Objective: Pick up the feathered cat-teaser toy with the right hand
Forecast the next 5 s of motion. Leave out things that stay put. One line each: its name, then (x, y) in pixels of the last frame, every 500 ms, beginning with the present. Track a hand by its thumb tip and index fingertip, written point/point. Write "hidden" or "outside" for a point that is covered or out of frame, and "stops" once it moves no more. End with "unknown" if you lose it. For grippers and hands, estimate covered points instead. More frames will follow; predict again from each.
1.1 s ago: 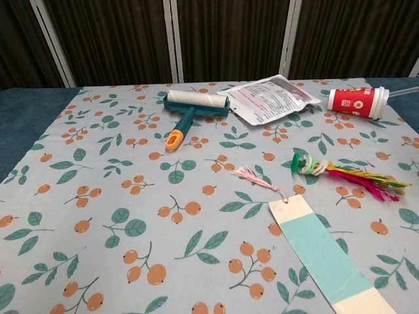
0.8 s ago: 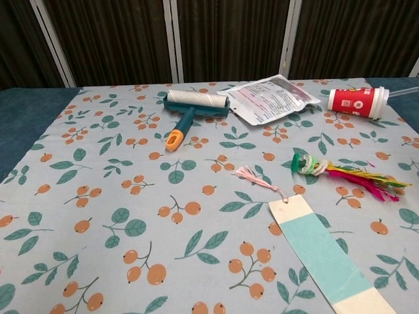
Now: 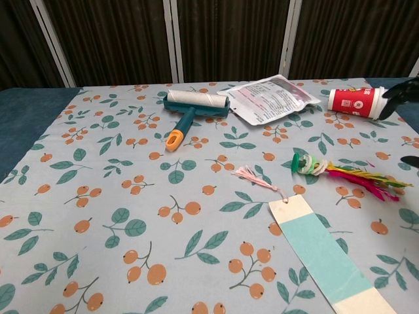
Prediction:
colorful feathered toy: (344, 173) (344, 173) (344, 173) (344, 173) (345, 173) (345, 173) (345, 172) (344, 163) (354, 147) (372, 130) (389, 114)
right robot hand: (402, 159)/(381, 118) (375, 185)/(363, 162) (383, 184)/(378, 164) (390, 184)/(390, 169) (393, 184)/(393, 173) (394, 181)/(398, 175) (394, 180)/(398, 174) (390, 162)/(394, 156) (394, 129)/(397, 123) (403, 96)/(405, 91) (416, 70)/(416, 65)

